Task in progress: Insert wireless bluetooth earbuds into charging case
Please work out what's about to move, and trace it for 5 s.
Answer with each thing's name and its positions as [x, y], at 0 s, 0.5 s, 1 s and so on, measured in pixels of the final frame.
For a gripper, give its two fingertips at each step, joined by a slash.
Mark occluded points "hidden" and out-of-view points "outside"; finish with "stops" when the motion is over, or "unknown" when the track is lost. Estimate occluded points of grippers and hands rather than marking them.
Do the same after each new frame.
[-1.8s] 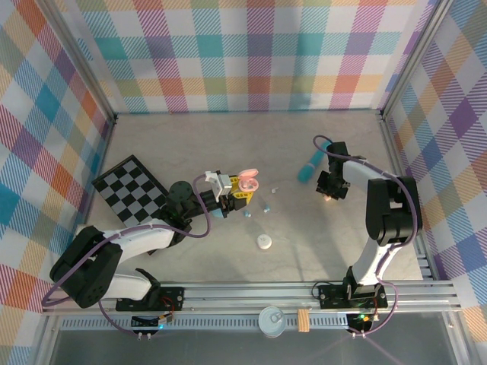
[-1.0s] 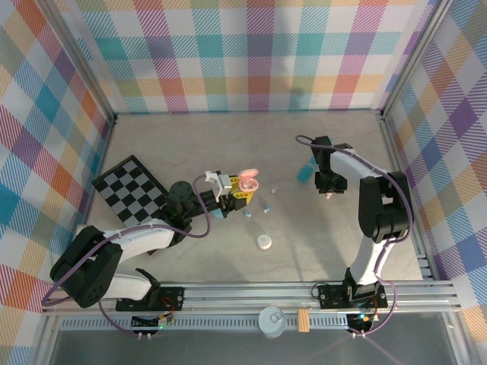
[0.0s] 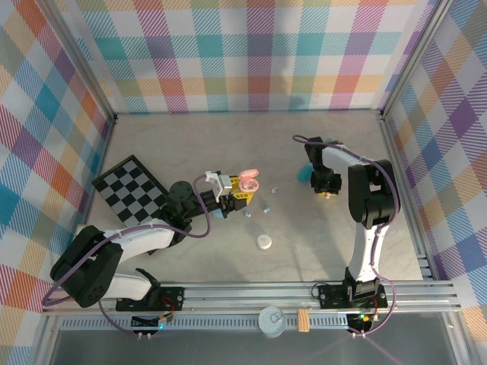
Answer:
pink earbud: [327, 196] [328, 198] hidden hidden hidden hidden hidden hidden [248, 179] stops
robot's right gripper: [329, 192]/[336, 192] [331, 192]/[336, 192] [320, 190]/[325, 190] [290, 182]/[296, 182] [266, 174]/[271, 173] [252, 172]/[256, 171] [251, 171]/[256, 170] [250, 171]/[255, 169] [249, 170]/[258, 168] [253, 165]/[273, 159] [246, 160]/[268, 158]

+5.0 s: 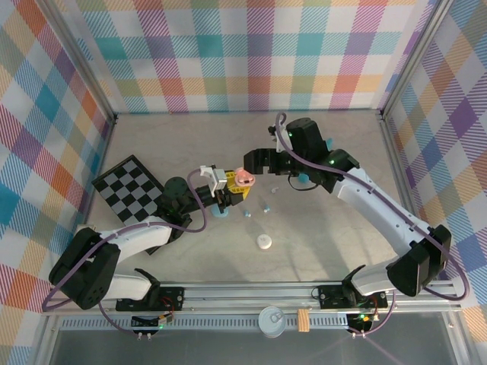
pink earbud charging case: [244, 177] [243, 175] [240, 172] [241, 174] [250, 174] [263, 170] [263, 167] stops
robot's left gripper: [245, 176]/[249, 185] [243, 171]/[247, 179] [242, 167]/[247, 175] [240, 166]/[247, 178] [233, 170]/[248, 196] [229, 181]/[245, 206] [227, 183]/[244, 206] [189, 173]/[214, 178] [163, 179]/[187, 171] [159, 182]/[183, 173] [158, 182]/[181, 173]
robot's right gripper: [246, 160]/[268, 158] [248, 161]/[261, 166] [237, 162]/[240, 170] [238, 165]/[239, 169] [257, 164]/[261, 166] [261, 165]/[266, 168] [260, 158]/[272, 165] [258, 164]/[276, 158] [227, 219]/[232, 200] [218, 215]/[221, 196] [223, 216]/[224, 204]

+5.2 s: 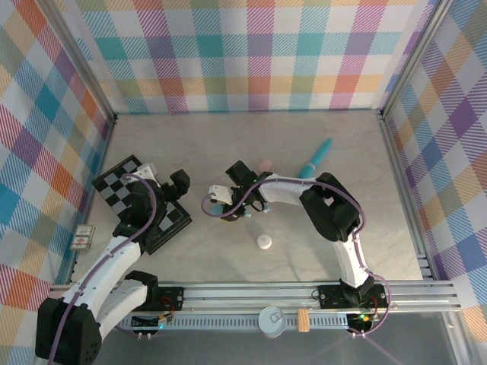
blue earbud charging case: [220, 211] [224, 210] [246, 192] [248, 196] stops
robot's left gripper: [158, 182]/[181, 173] [167, 183]/[191, 178] [206, 171]/[225, 187] [240, 191]/[244, 214] [246, 192]/[249, 210] [247, 193]/[249, 210] [248, 191]/[250, 207] [250, 194]/[251, 205] stops
robot's right gripper: [223, 214]/[224, 206] [230, 212]/[230, 205] [251, 196]/[253, 187] [255, 199]/[256, 191] [254, 201]/[254, 192] [254, 201]/[254, 192] [254, 201]/[254, 192] [254, 201]/[254, 191] [255, 199]/[256, 182] stops

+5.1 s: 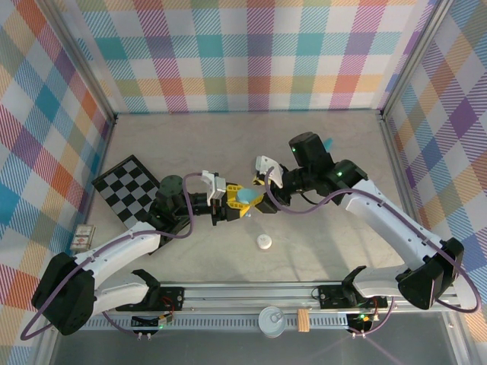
robot's right gripper: [253, 199]/[256, 180] [256, 191]/[261, 172] [259, 187]/[266, 165] [253, 199]/[256, 175] [251, 197]/[255, 174] [256, 186]/[264, 164] [255, 186]/[256, 182] [255, 184]/[255, 183] stops

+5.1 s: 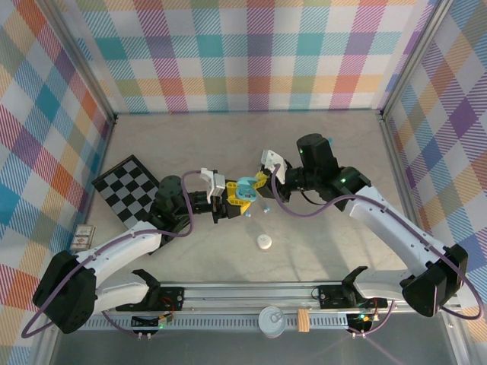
robot's right gripper: [255, 183]/[256, 178] [258, 189]/[265, 167] [283, 167]/[298, 153] [274, 181]/[287, 183] [267, 196]/[277, 199] [265, 200]/[274, 204] [262, 201]/[270, 204] [261, 203]/[269, 207] [260, 206]/[267, 209] [259, 205]/[264, 207] [258, 205]/[263, 207]

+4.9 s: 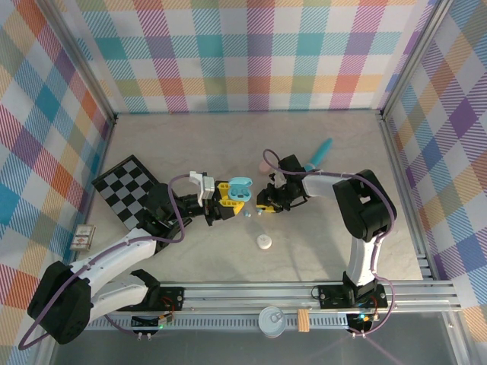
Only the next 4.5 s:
blue earbud charging case: [240, 189] [240, 189] [240, 189] [240, 189] [239, 186] stops
blue earbud: [260, 212] [258, 213] [257, 213] [263, 210] [270, 206] [277, 202] [281, 199] hidden hidden hidden
robot's left gripper: [241, 190]/[243, 200] [241, 189]/[243, 200] [241, 190]/[243, 200] [240, 189]/[242, 200] [237, 184]/[241, 193] stops
robot's right gripper: [258, 205]/[263, 207] [257, 208]/[261, 210] [257, 209]/[261, 210] [261, 207]/[264, 207] [283, 198]/[287, 199] [289, 199]/[293, 200] [266, 184]/[270, 184] [245, 176]/[249, 176] [238, 177]/[242, 177] [233, 180]/[239, 180]

